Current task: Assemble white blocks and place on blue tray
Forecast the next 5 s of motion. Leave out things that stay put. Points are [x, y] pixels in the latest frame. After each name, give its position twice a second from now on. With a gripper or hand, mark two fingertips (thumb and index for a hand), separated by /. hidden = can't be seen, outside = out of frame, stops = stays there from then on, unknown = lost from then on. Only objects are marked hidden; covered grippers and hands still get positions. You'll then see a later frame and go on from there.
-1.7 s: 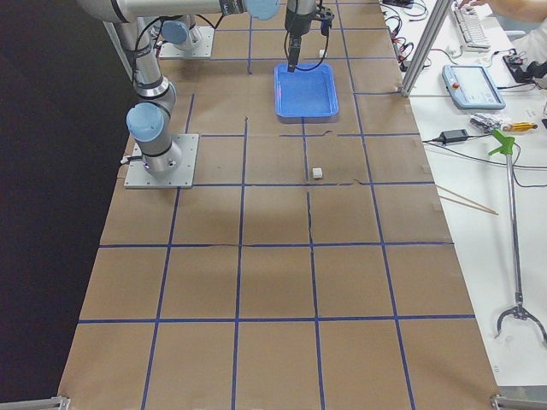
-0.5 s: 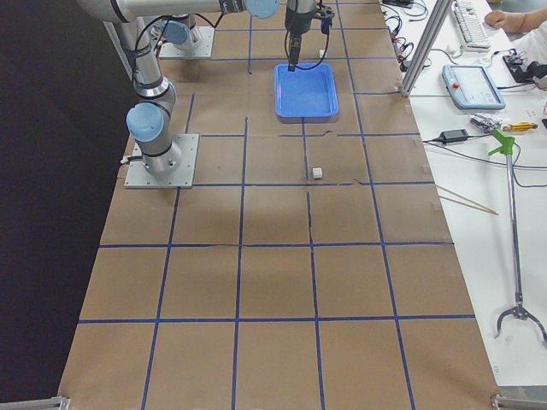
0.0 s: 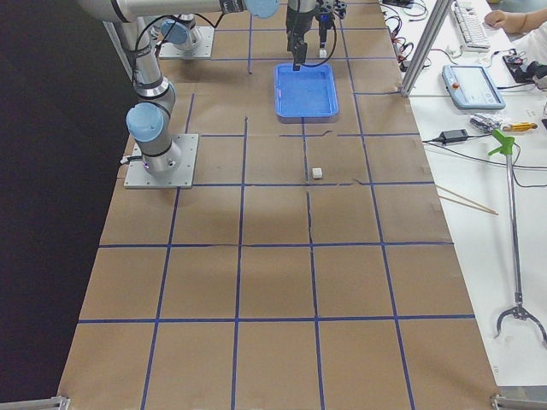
small white block: [322, 53] [322, 53] hidden hidden hidden hidden hidden [302, 85] [299, 86] [296, 88] [295, 89]
robot's left gripper: [321, 33]/[322, 44] [319, 46]/[320, 57] [320, 46]/[321, 57] [321, 50]/[321, 55] [322, 47]/[321, 52] [320, 57]/[315, 61] [312, 75]/[304, 76] [306, 83]/[298, 83] [300, 86]/[293, 86] stops
robot's right gripper: [291, 52]/[296, 70] [288, 59]/[306, 74] [292, 79]/[317, 87] [298, 115]/[326, 118] [312, 131]/[339, 132] [322, 149]/[348, 146] [321, 161]/[345, 157] [315, 167]/[338, 164] [311, 170]/[334, 167] [307, 171]/[329, 169] [308, 171]/[325, 170]

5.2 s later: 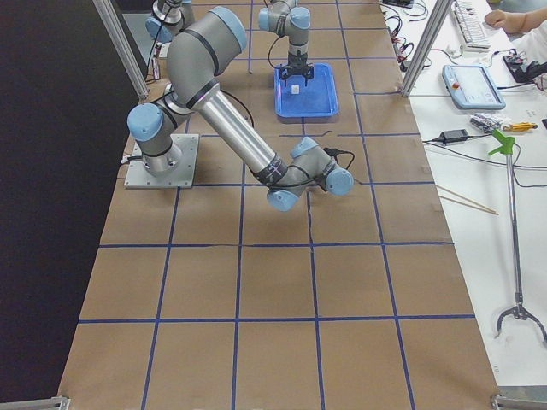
robot's left gripper: [304, 84]/[287, 84] [304, 59]/[284, 59] [290, 20]/[269, 18] [283, 5]/[263, 6] outside outside stops
robot's right gripper: [309, 172]/[324, 171] [312, 172]/[321, 171] [316, 168]/[324, 167] [318, 144]/[327, 143] [311, 115]/[319, 114] [309, 100]/[317, 100] [304, 91]/[312, 91] [294, 91]/[302, 91] stops

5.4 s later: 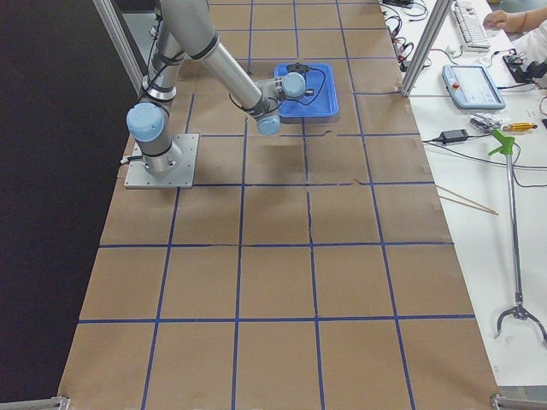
human hand: [491, 26]/[485, 23] [487, 28]/[482, 22] [487, 28]/[482, 22] [487, 28]/[482, 22] [487, 28]/[482, 22] [491, 28]/[485, 24] [499, 23]/[494, 19] [514, 10]/[508, 6] [513, 11]/[506, 8] stops
robot's right gripper: [294, 93]/[302, 93] [292, 92]/[299, 92] [291, 93]/[299, 93] [291, 93]/[298, 93] [291, 93]/[298, 93] [291, 92]/[298, 93] [290, 92]/[299, 93] [289, 92]/[299, 93] [289, 90]/[304, 92] [296, 86]/[316, 88] [301, 84]/[322, 88]

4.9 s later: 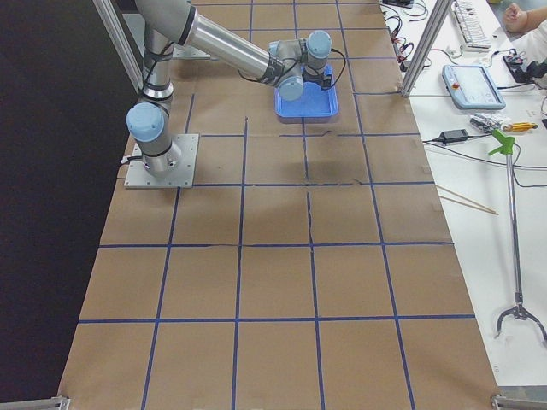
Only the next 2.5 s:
robot's right gripper: [300, 84]/[321, 88] [306, 83]/[326, 92] [316, 80]/[330, 95] [310, 64]/[312, 81] [302, 53]/[301, 70] [302, 52]/[300, 69]

